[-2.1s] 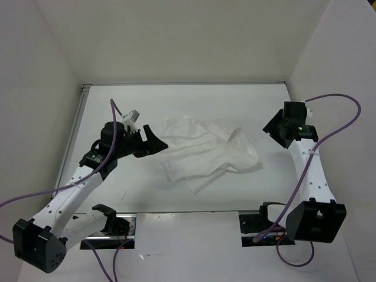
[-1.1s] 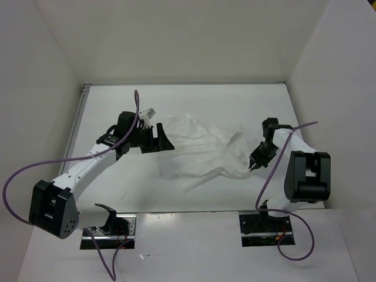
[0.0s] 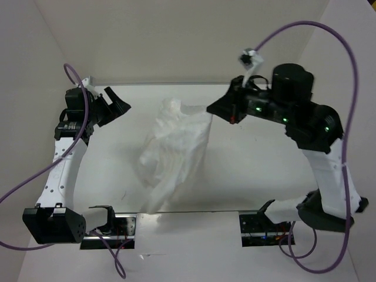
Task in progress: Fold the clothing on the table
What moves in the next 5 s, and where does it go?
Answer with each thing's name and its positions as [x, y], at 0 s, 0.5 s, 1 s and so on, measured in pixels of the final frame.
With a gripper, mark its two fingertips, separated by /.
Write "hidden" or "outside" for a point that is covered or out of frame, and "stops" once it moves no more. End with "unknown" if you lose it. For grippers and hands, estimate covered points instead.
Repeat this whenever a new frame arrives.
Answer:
white pleated skirt: [173, 149] [220, 176] [221, 176] [221, 176] [221, 176] [222, 174] [205, 162] [189, 156] [179, 158] [172, 159] [170, 159]
robot's left gripper: [115, 114]/[129, 106] [129, 119]/[142, 114] [176, 140]/[187, 144] [187, 131]/[198, 135] [193, 138]/[198, 140] [199, 138]/[199, 138] [171, 123]/[171, 123] [158, 125]/[158, 125] [147, 125]/[147, 125] [140, 126]/[140, 126] [140, 124]/[140, 124]
robot's right gripper: [206, 106]/[206, 106] [227, 125]/[229, 126] [233, 119]/[239, 121] [237, 130]/[243, 131] [241, 129]/[248, 131] [244, 132]/[251, 135] [241, 133]/[248, 136] [220, 141]/[227, 143] [211, 157]/[217, 159] [211, 159]/[217, 161] [207, 117]/[214, 116]

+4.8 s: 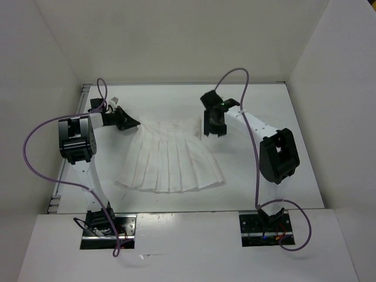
white pleated skirt: [170, 159] [170, 159] [171, 159] [171, 160] [173, 159] [180, 154] stops
robot's left gripper: [139, 123]/[139, 123] [140, 126]/[140, 126] [140, 127]/[140, 127] [141, 127]/[141, 127] [143, 127]/[143, 127] [139, 118]/[140, 116] [156, 108]/[162, 104] [162, 114]/[169, 113] [154, 111]/[162, 110] [154, 112]/[160, 111] [155, 117]/[160, 116]
robot's right gripper: [209, 135]/[218, 136] [205, 124]/[211, 124] [198, 122]/[204, 122] [194, 125]/[194, 125] [209, 129]/[209, 129] [220, 126]/[220, 126] [218, 125]/[225, 126] [225, 114]/[233, 116] [226, 119]/[233, 121] stops

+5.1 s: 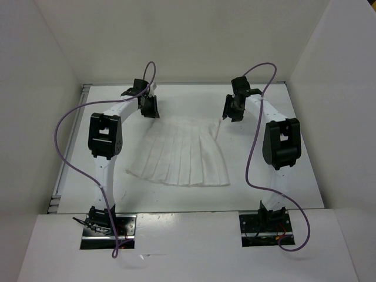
white pleated skirt: [182, 153] [183, 155] [183, 155] [191, 143] [194, 137] [195, 133] [196, 129] [202, 148] [187, 159] [189, 149] [191, 139]
robot's left gripper: [157, 117]/[159, 117] [161, 118]/[161, 118] [161, 118]/[161, 118] [158, 114]/[158, 114] [155, 66]/[155, 66] [149, 70]/[149, 70] [149, 88]/[149, 88] [137, 126]/[137, 126] [148, 108]/[148, 108] [157, 117]/[157, 117] [157, 103]/[157, 103]
robot's right gripper: [224, 119]/[231, 121] [221, 121]/[228, 123] [218, 123]/[219, 124] [224, 110]/[224, 110] [236, 63]/[236, 63] [247, 70]/[247, 70] [248, 90]/[248, 90] [266, 122]/[266, 122] [235, 111]/[235, 111] [226, 121]/[226, 121] [226, 98]/[226, 98]

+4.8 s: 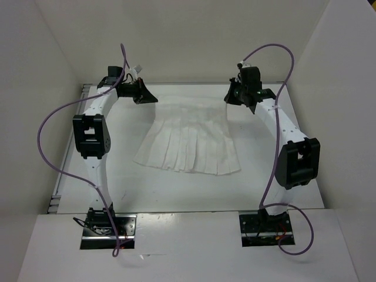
white pleated skirt: [190, 136] [192, 143] [195, 155] [198, 162] [199, 164] [199, 164] [194, 158] [195, 150] [194, 149] [195, 150] [197, 152]
robot's left gripper: [157, 101]/[157, 101] [156, 126]/[156, 126] [161, 145]/[161, 145] [156, 159]/[164, 157] [157, 163]/[159, 162] [163, 181]/[164, 181] [162, 162]/[162, 162] [154, 146]/[154, 146] [152, 145]/[152, 145] stops
robot's right gripper: [227, 99]/[227, 99] [226, 117]/[226, 117] [231, 138]/[231, 138] [237, 146]/[242, 147] [218, 140]/[224, 141] [215, 155]/[221, 156] [217, 153]/[224, 154] [230, 151]/[240, 153] [223, 153]/[230, 156] [230, 155]/[230, 155] [240, 149]/[240, 149]

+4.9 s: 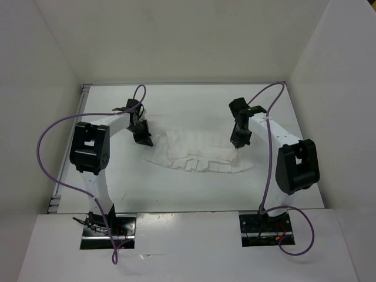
white pleated skirt: [197, 152] [199, 153] [199, 153] [196, 153] [189, 152] [187, 150] [186, 148] [186, 145] [185, 145] [181, 147] [177, 149]
robot's left gripper: [152, 145]/[152, 145] [149, 144]/[152, 143] [174, 125]/[178, 123] [178, 145]/[179, 144] [165, 145]/[166, 144] [165, 145]/[166, 144] [164, 146]/[165, 145] [164, 146]/[165, 145] [160, 134]/[166, 131] [196, 130]/[198, 130] [200, 136]/[202, 136]
robot's right gripper: [238, 147]/[238, 147] [238, 143]/[247, 145] [224, 140]/[232, 142] [226, 138]/[234, 141] [241, 143]/[241, 143] [224, 145]/[224, 145] [221, 132]/[221, 132] [220, 120]/[220, 120] [224, 124]/[224, 124] [223, 141]/[223, 141] [212, 143]/[212, 143]

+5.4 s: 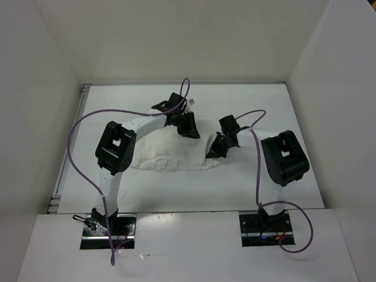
white pleated skirt: [174, 150] [173, 152] [172, 157] [167, 168] [170, 169] [174, 171] [174, 170] [175, 168] [179, 162] [187, 149] [189, 145]
robot's left gripper: [198, 138]/[199, 137] [187, 154]/[189, 153] [189, 156]/[191, 155] [192, 158]/[194, 157] [195, 159]/[198, 159] [185, 135]/[193, 133] [172, 154]/[181, 153] [157, 169]/[167, 168] [157, 173]/[165, 173] [169, 133]/[177, 133] [164, 132]/[173, 132]
robot's right gripper: [207, 156]/[207, 156] [208, 149]/[208, 149] [204, 140]/[204, 140] [198, 131]/[198, 131] [203, 126]/[203, 126] [204, 110]/[205, 111] [199, 145]/[201, 146] [197, 137]/[199, 138] [204, 146]/[206, 146] [215, 155]/[216, 155] [224, 144]/[226, 145]

